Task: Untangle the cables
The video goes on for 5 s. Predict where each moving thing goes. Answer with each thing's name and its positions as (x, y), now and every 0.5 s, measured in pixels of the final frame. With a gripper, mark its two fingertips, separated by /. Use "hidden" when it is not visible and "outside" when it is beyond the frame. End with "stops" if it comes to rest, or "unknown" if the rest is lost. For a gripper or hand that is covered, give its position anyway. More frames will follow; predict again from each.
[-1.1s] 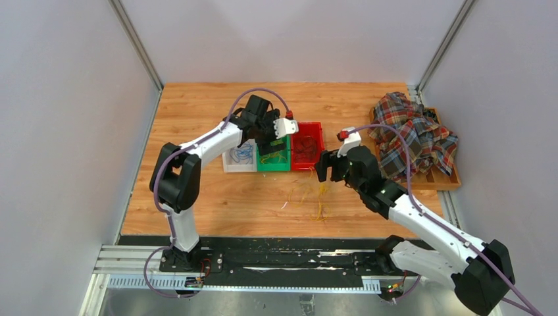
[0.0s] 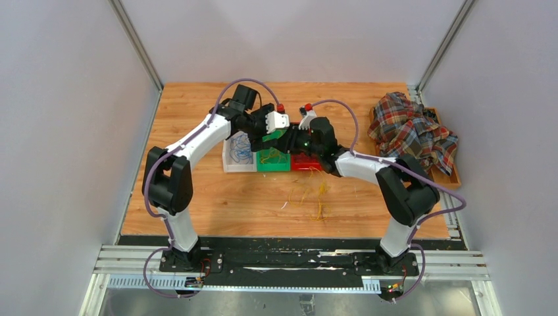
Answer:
thin yellow cable: (313, 194) (313, 194) (313, 194) (313, 194) (312, 193) (308, 184) (298, 156) (281, 140) (274, 142) stops
robot's left gripper: (268, 125)/(270, 148) (264, 120)/(267, 143) (247, 103)/(258, 125) (234, 116)/(247, 136) (230, 126)/(243, 147) (228, 128)/(240, 150) (227, 127)/(239, 149) (213, 119)/(230, 139) (196, 116)/(217, 130) (190, 115)/(212, 128) (191, 124)/(213, 134)
robot's right gripper: (272, 144)/(276, 144) (275, 145)/(276, 145) (273, 124)/(284, 121) (299, 150)/(316, 145) (314, 187)/(327, 184) (313, 179)/(313, 178) (306, 144)/(307, 144) (288, 114)/(289, 113) (276, 120)/(276, 119) (274, 128)/(286, 122) (295, 136)/(315, 128)

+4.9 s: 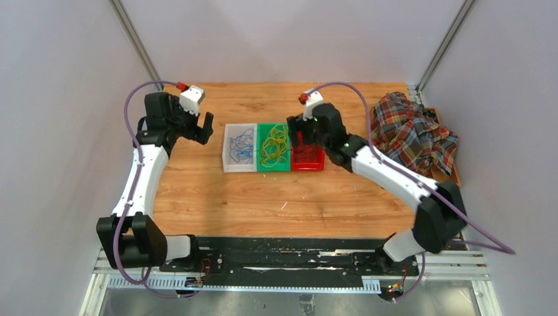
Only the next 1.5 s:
robot's left gripper: (190, 120)/(213, 131) (202, 151)/(223, 157) (201, 144)/(222, 148) (199, 156)/(221, 160)
robot's right gripper: (289, 133)/(309, 124) (371, 154)/(395, 160) (390, 161)/(412, 170) (375, 164)/(399, 168)

